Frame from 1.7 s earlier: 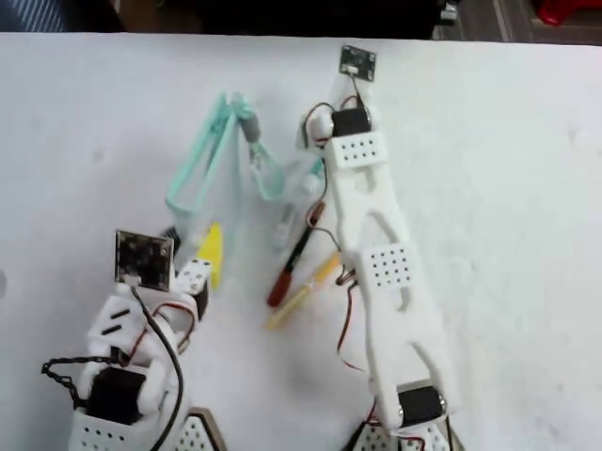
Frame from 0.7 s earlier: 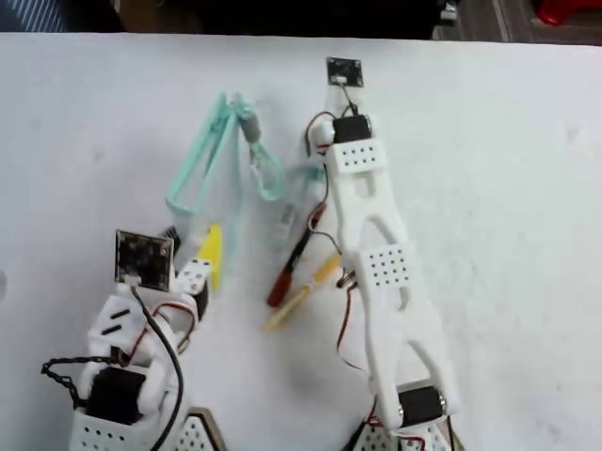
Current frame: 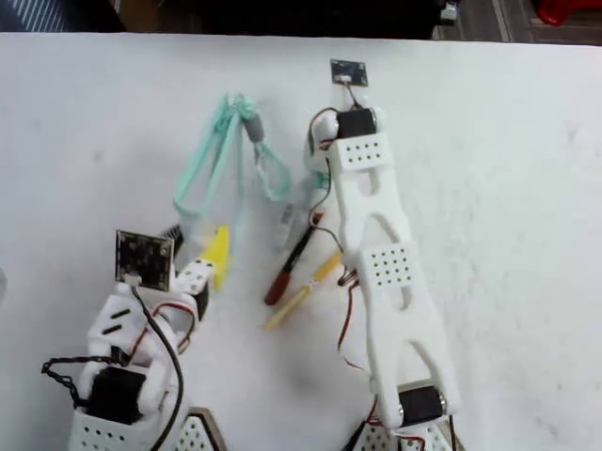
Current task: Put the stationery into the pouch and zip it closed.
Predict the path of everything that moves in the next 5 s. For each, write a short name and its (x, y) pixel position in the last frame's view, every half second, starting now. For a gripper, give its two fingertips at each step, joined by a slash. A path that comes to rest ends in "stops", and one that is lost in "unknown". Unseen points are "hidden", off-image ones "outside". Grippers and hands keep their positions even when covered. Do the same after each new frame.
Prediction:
translucent pouch with teal zipper: (215, 188) (221, 189) (227, 190) (232, 191) (232, 191) (232, 191) (232, 191) (228, 190) (228, 191) (230, 191) (203, 190)
teal and white glue stick: (323, 174) (333, 166) (344, 158) (347, 150) (320, 137) (293, 124) (247, 108) (216, 123) (226, 155) hidden hidden
left gripper: (225, 225)/(202, 218) (232, 227)/(208, 219) (238, 229)/(214, 219) (244, 230)/(219, 220) (244, 230)/(219, 220) (245, 230)/(219, 220) (244, 230)/(219, 220) (241, 230)/(218, 220) (242, 232)/(219, 221) (244, 230)/(219, 220) (216, 220)/(190, 215)
right gripper: (313, 164)/(336, 165) (323, 151)/(348, 151) (333, 138)/(359, 137) (334, 126)/(363, 123) (304, 119)/(335, 107) (273, 113)/(308, 92) (227, 99)/(258, 81) (197, 114)/(224, 95) (208, 148)/(237, 128) (243, 148)/(296, 114) (291, 153)/(337, 134)

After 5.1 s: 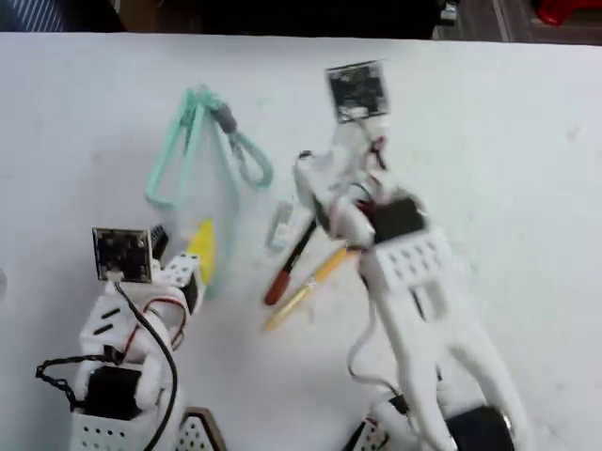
translucent pouch with teal zipper: (197, 190) (197, 190) (203, 189) (210, 189) (219, 190) (229, 192) (236, 196) (244, 200) (251, 204) stops
small white eraser: (281, 226) (281, 226) (290, 229) (299, 232) (321, 218) (342, 204) (342, 197) (342, 191) (342, 184) (335, 134) (298, 132)
left gripper: (209, 218)/(182, 213) (207, 217)/(182, 213) (215, 219)/(190, 214) (223, 222)/(198, 215) (232, 229)/(207, 221) (241, 236)/(216, 226) (249, 241)/(225, 230) (257, 246)/(233, 233) (265, 252)/(241, 236) stops
right gripper: (301, 155)/(344, 141) (275, 212)/(310, 203) (284, 214)/(315, 209) (293, 215)/(320, 214) (317, 202)/(340, 203) (340, 188)/(360, 193) (341, 181)/(360, 185) (341, 174)/(360, 178) (341, 166)/(360, 170) (336, 95)/(356, 92) (286, 111)/(305, 104)

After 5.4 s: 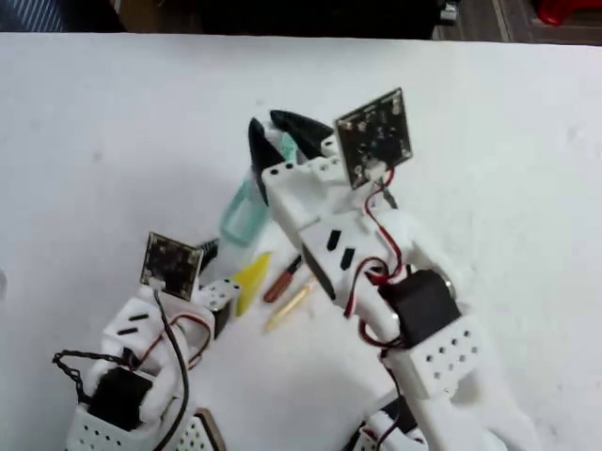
translucent pouch with teal zipper: (254, 209) (254, 209) (246, 206) (238, 204) (211, 198) (200, 195) (203, 196) (220, 200) (244, 206) (246, 206) (249, 208)
small white eraser: (270, 136) (255, 134) (273, 163) (291, 192) (298, 203) (294, 201) (302, 198) (323, 188) (350, 173) (342, 166) (304, 162)
left gripper: (270, 252)/(243, 237) (268, 250)/(242, 236) (254, 243)/(230, 232) (240, 236)/(217, 228) (214, 226)/(194, 222) (203, 221)/(184, 220) (207, 222)/(187, 220) (224, 229)/(204, 224) (246, 236)/(226, 228) (250, 236)/(228, 227) (257, 241)/(233, 230)
right gripper: (254, 118)/(271, 112) (233, 109)/(250, 102) (297, 144)/(323, 136) (360, 179)/(396, 171) (336, 193)/(371, 182) (289, 191)/(320, 184) (291, 185)/(316, 182) (313, 173)/(334, 172) (340, 154)/(362, 155) (332, 144)/(354, 143) (291, 143)/(312, 137)

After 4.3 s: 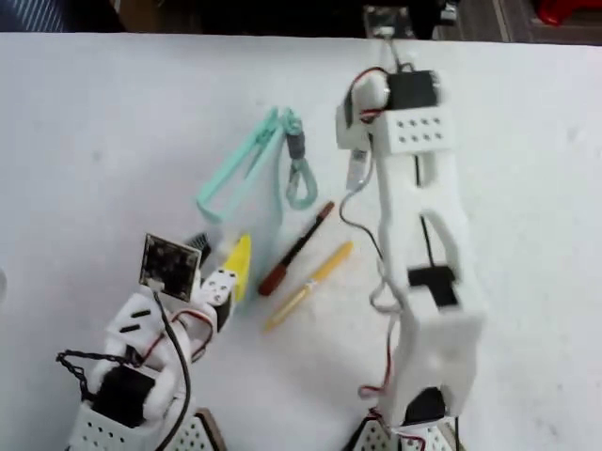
translucent pouch with teal zipper: (245, 206) (248, 207) (251, 208) (254, 210) (258, 211) (259, 210) (256, 207) (234, 202) (213, 197) stops
small white eraser: (357, 167) (320, 163) (282, 159) (244, 155) (250, 175) hidden hidden hidden hidden hidden hidden
yellow pen: (309, 286) (309, 286) (309, 286) (309, 286) (309, 286) (309, 286) (309, 286) (309, 286) (309, 286) (318, 295) (325, 291)
left gripper: (247, 234)/(227, 226) (254, 239)/(231, 229) (261, 244)/(235, 231) (267, 249)/(240, 233) (262, 246)/(238, 232) (254, 239)/(231, 228) (260, 241)/(231, 229) (236, 233)/(212, 225) (213, 225)/(193, 221) stops
right gripper: (348, 145)/(371, 146) (307, 144)/(329, 139) (266, 143)/(287, 133) (225, 142)/(245, 127) (233, 165)/(252, 151) (249, 183)/(299, 148) (298, 157)/(351, 130) (311, 201)/(354, 185) (325, 245)/(357, 241) (330, 247)/(347, 247) (336, 242)/(352, 243)

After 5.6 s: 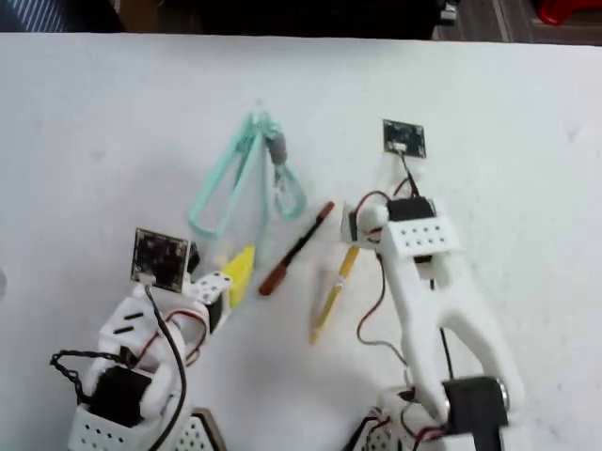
translucent pouch with teal zipper: (232, 206) (233, 206) (234, 206) (234, 206) (234, 206) (234, 207) (231, 206) (229, 205) (213, 204) stops
yellow pen: (339, 284) (361, 210) (307, 150) (263, 135) (248, 133) (228, 143) hidden hidden (217, 249) (213, 244) (213, 244)
left gripper: (252, 246)/(220, 233) (254, 247)/(222, 234) (255, 246)/(223, 234) (255, 246)/(223, 234) (256, 246)/(223, 234) (255, 246)/(222, 234) (249, 244)/(218, 233) (243, 242)/(215, 232) (221, 237)/(200, 231) (213, 232)/(193, 228) (215, 233)/(195, 229)
right gripper: (350, 235)/(367, 236) (368, 161)/(385, 157) (308, 118)/(328, 106) (256, 99)/(276, 83) (235, 91)/(255, 75) (218, 101)/(239, 87) (264, 106)/(295, 94) (311, 112)/(352, 101) (332, 143)/(372, 136) (314, 204)/(347, 200) (306, 211)/(338, 208)

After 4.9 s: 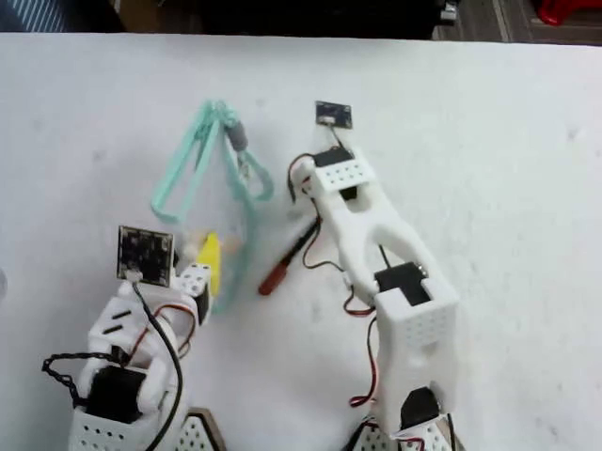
translucent pouch with teal zipper: (210, 204) (222, 208) (235, 213) (246, 216) (246, 216) (252, 214) (254, 216) (257, 218) stops
red and black marker: (295, 248) (305, 249) (315, 249) (325, 252) (333, 249) (366, 185) (319, 170) (272, 155) (253, 154) hidden hidden
left gripper: (213, 232)/(193, 228) (226, 237)/(205, 231) (239, 242)/(218, 234) (250, 245)/(229, 237) (250, 245)/(229, 237) (251, 246)/(232, 238) (259, 250)/(236, 239) (267, 253)/(239, 241) stops
right gripper: (304, 211)/(338, 209) (313, 209)/(340, 207) (322, 206)/(342, 205) (330, 205)/(345, 205) (341, 195)/(357, 196) (374, 112)/(391, 109) (320, 103)/(338, 97) (266, 95)/(285, 85) (242, 97)/(260, 87) (229, 117)/(268, 91) (224, 132)/(277, 96)

